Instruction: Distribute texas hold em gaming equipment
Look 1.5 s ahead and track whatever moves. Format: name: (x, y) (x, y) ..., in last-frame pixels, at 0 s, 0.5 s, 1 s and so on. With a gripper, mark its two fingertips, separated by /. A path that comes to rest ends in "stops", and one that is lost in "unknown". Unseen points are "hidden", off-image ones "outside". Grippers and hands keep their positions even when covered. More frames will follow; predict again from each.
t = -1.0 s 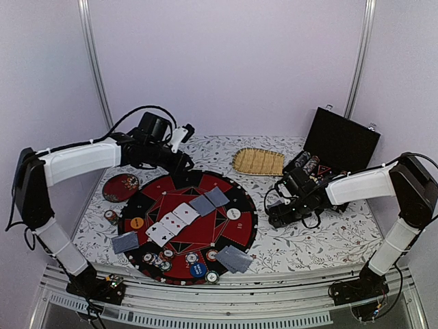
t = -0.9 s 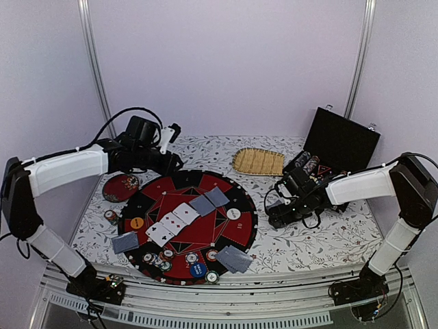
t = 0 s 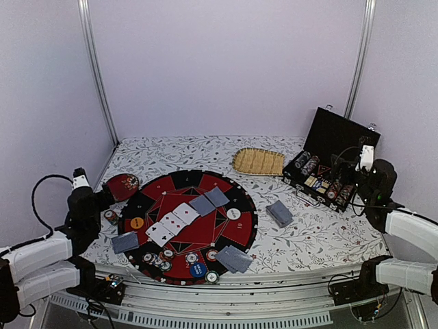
robot's left gripper: (80, 193)/(104, 184) (81, 188)/(105, 181) (89, 174)/(114, 170) (86, 178)/(110, 175)
robot's right gripper: (332, 155)/(356, 158) (337, 175)/(360, 178) (330, 168)/(352, 166) (330, 168)/(352, 166)

